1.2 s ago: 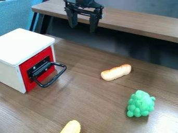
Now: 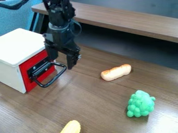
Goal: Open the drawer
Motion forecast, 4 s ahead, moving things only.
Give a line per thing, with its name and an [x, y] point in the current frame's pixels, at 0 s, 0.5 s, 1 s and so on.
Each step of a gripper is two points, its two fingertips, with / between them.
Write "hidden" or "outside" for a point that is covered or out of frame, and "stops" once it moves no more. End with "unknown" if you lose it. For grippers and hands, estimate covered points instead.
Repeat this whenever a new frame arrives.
red-fronted wooden drawer with black handle: [26, 64] [26, 64] [26, 64] [26, 64] [29, 65] [37, 68] [47, 73] [51, 75] [51, 75]
black robot gripper: [53, 61]/[70, 69] [51, 66]/[67, 75] [51, 74]/[67, 83] [51, 83]/[67, 91] [58, 87]/[74, 95] [69, 91]/[85, 99] [83, 98]/[98, 108] [78, 87]/[95, 98] [65, 66]/[85, 76]

